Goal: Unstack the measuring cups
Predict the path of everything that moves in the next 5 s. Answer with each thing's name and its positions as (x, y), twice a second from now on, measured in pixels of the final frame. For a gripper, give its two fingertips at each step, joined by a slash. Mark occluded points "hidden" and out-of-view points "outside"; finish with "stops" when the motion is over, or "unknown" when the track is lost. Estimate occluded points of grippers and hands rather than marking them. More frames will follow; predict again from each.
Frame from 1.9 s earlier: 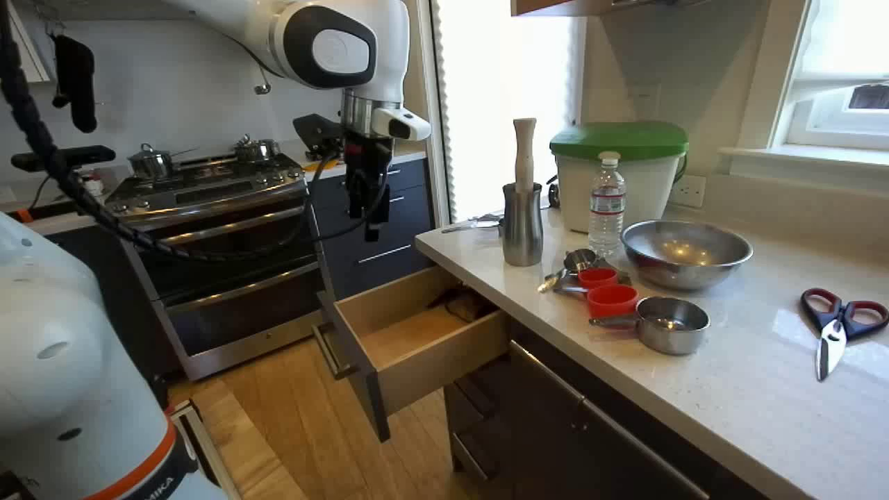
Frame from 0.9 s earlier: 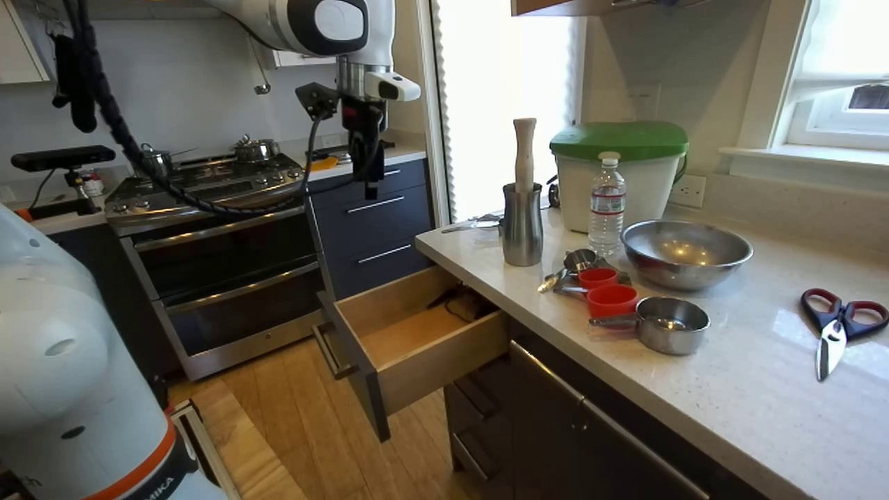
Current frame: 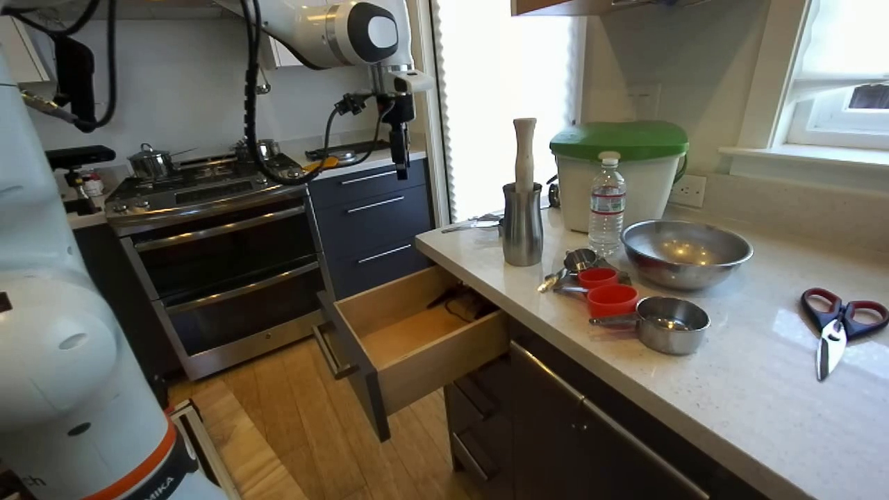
gripper: (404, 180)/(406, 169) (425, 197)/(431, 188) (438, 206)/(444, 197) (443, 209)/(448, 199) (460, 221)/(465, 211) (475, 225)/(477, 215) (481, 230)/(483, 220) (484, 231)/(485, 222) stops

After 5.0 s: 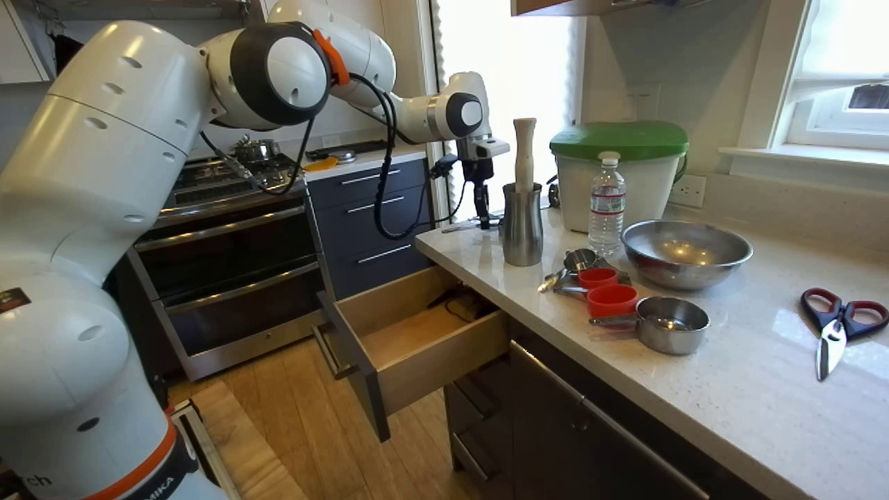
gripper: (486, 229)/(487, 226) (484, 216)/(483, 213) (478, 212)/(477, 209) (476, 214)/(475, 211) (479, 226)/(478, 223) (481, 235)/(481, 232) (483, 239)/(483, 235) (482, 232)/(483, 222) (469, 222)/(463, 211) (444, 222)/(437, 211) (435, 234)/(434, 221)

